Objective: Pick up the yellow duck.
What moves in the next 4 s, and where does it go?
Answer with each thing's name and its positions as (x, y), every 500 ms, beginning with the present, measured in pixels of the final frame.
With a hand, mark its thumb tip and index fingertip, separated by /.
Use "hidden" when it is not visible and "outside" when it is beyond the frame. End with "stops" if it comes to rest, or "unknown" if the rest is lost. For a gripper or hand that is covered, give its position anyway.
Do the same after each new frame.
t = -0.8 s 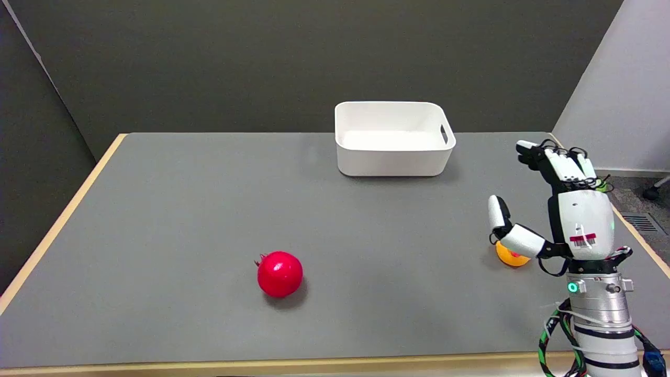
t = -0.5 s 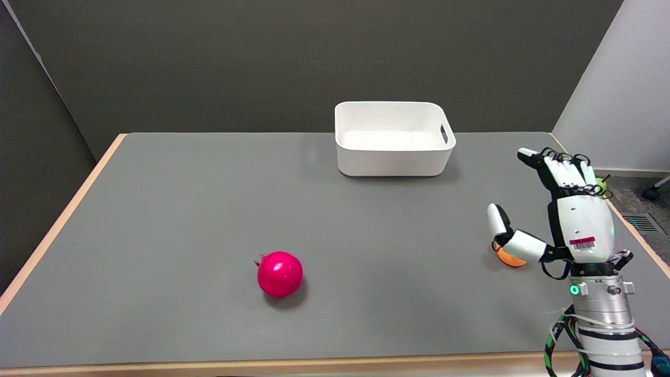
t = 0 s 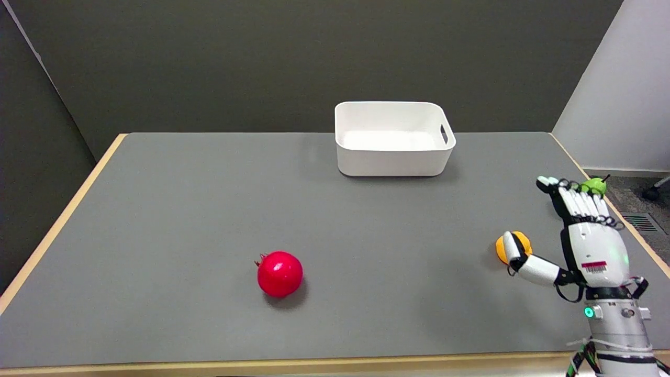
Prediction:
yellow rubber duck: (514, 248) (514, 248) (514, 248) (514, 248) (513, 249) (512, 250) (508, 248) (508, 218) (481, 154)
gray table mat: (340, 254) (340, 254) (340, 254) (340, 254) (340, 254) (340, 254) (340, 254) (338, 251) (319, 242)
white robot hand: (508, 235)/(538, 180) (513, 258)/(545, 205) (509, 261)/(536, 212) (504, 254)/(530, 212) (496, 254)/(524, 218) (489, 253)/(518, 225) (483, 250)/(512, 227) (483, 222)/(513, 197) (453, 161)/(485, 132)

